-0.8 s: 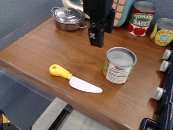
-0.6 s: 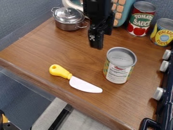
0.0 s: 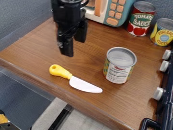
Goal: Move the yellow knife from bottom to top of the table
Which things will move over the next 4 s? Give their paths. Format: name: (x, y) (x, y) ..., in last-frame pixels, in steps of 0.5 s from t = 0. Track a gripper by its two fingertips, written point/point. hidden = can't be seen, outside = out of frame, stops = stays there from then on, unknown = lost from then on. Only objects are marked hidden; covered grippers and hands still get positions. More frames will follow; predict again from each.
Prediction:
toy knife with yellow handle: (75, 80) (75, 80) (76, 79) (72, 76) (88, 44) (109, 15) (125, 29) (125, 38) (124, 46)
black robot gripper: (68, 56)/(80, 42) (54, 73)/(68, 60) (57, 75)/(66, 66) (54, 71)/(63, 63) (67, 41)/(75, 34) (87, 14)/(92, 8) (106, 29)/(109, 22) (108, 38)/(111, 32) (108, 46)/(111, 39)

